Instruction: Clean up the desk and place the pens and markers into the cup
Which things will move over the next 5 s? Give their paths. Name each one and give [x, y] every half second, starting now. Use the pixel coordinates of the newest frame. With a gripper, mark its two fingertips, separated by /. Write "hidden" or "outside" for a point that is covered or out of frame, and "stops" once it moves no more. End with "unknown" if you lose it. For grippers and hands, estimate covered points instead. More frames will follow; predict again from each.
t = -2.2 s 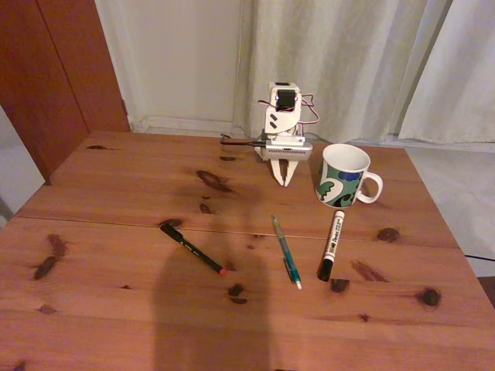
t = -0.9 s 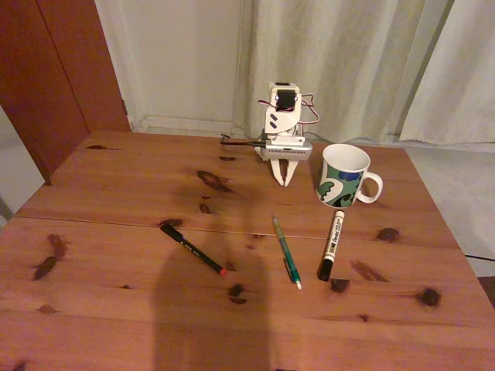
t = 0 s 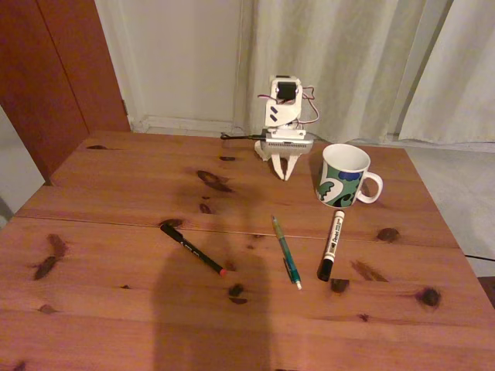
gripper: [284, 180]/[283, 180] [269, 168]/[269, 168] [237, 175]/[237, 175] [241, 179]/[241, 179] [240, 183]/[240, 183] [239, 193]/[239, 193] [218, 221]/[218, 221] [195, 236]/[195, 236] [198, 218]/[198, 218] [198, 224]/[198, 224] [192, 232]/[191, 232]

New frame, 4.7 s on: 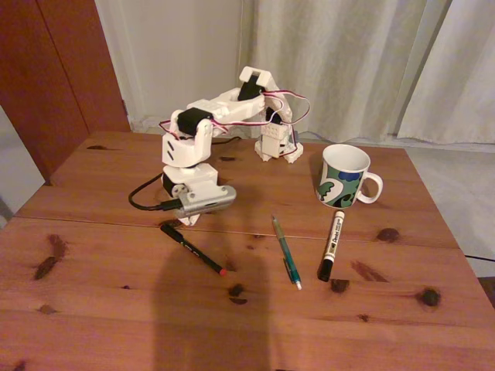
black pen with red end: [193, 250] [193, 250] [193, 250] [193, 250] [193, 250] [193, 250] [194, 254] [215, 220] [235, 186] [237, 155] [265, 136]
gripper: [193, 227]/[193, 227] [192, 233]/[182, 234] [196, 238]/[182, 240] [198, 240]/[184, 242] [196, 238]/[182, 240] [189, 240]/[179, 241] [191, 239]/[189, 240] [213, 218]/[210, 219] [227, 181]/[224, 181] [234, 159]/[231, 158] [264, 155]/[261, 154]

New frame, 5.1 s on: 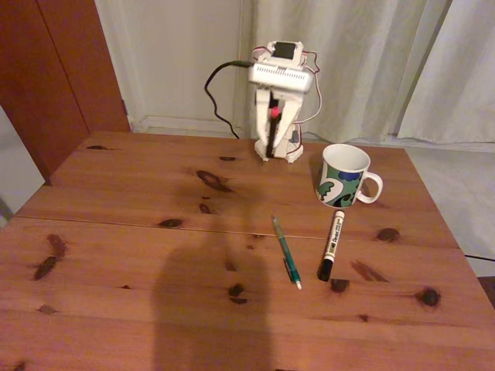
black pen with red end: [272, 133] [303, 132] [335, 131] [366, 130] [360, 143] [359, 164] stops
gripper: [275, 149]/[272, 148] [347, 131]/[344, 132] [368, 129]/[365, 130] [358, 144]/[356, 145] [353, 153]/[350, 154] [350, 151]/[345, 152] [321, 174]/[314, 175] [299, 205]/[292, 205] [282, 223]/[276, 223] [281, 232]/[274, 232] [285, 240]/[278, 240]

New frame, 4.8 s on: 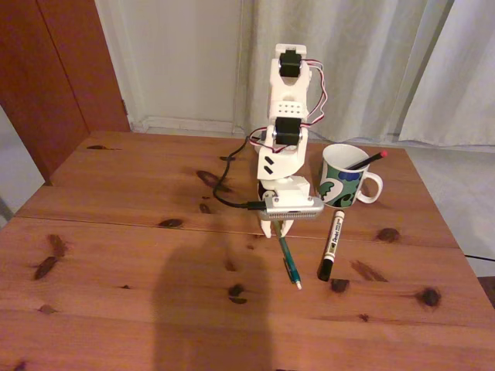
teal mechanical pencil: [286, 252] [286, 252] [287, 252] [289, 250] [292, 241] [295, 226] [304, 160] [341, 139] [361, 129] [374, 117] [377, 126]
gripper: [281, 239]/[273, 239] [289, 240]/[282, 240] [289, 238]/[282, 238] [288, 237]/[282, 237] [288, 236]/[285, 236] [290, 216]/[287, 216] [300, 169]/[296, 169] [332, 161]/[329, 162] [356, 146]/[353, 146] [367, 136]/[364, 137] [367, 143]/[364, 144]

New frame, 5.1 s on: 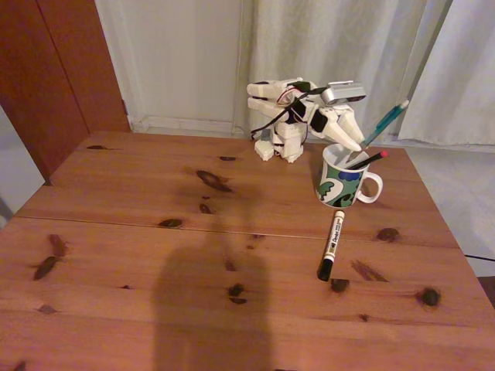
teal mechanical pencil: [377, 132] [374, 138] [368, 150] [363, 165] [373, 205] [380, 228] stops
gripper: [366, 147]/[364, 147] [365, 149]/[363, 150] [357, 159]/[355, 160] [354, 162]/[351, 163] [356, 158]/[351, 160] [356, 158]/[351, 160] [349, 152]/[349, 152] [324, 177]/[324, 177] [331, 196]/[331, 196] [337, 207]/[337, 207] [338, 220]/[338, 220]

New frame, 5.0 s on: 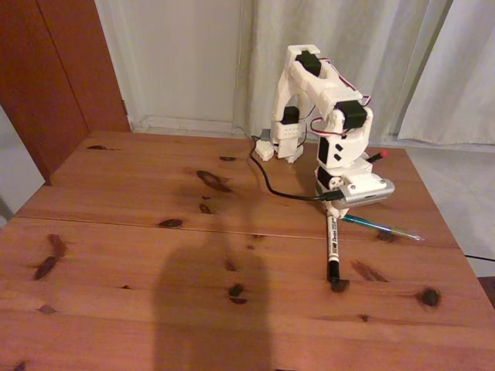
white marker with black cap: [333, 247] [333, 247] [333, 247] [333, 247] [336, 247] [338, 247] [340, 227] [340, 205] [342, 181] [341, 169] [337, 169]
gripper: [338, 220]/[338, 220] [344, 224]/[343, 224] [341, 227]/[333, 228] [340, 235]/[331, 235] [335, 235]/[326, 236] [334, 237]/[330, 237] [336, 217]/[331, 218] [332, 198]/[328, 198] [334, 180]/[330, 181] [334, 172]/[330, 173] [329, 173]/[325, 174]

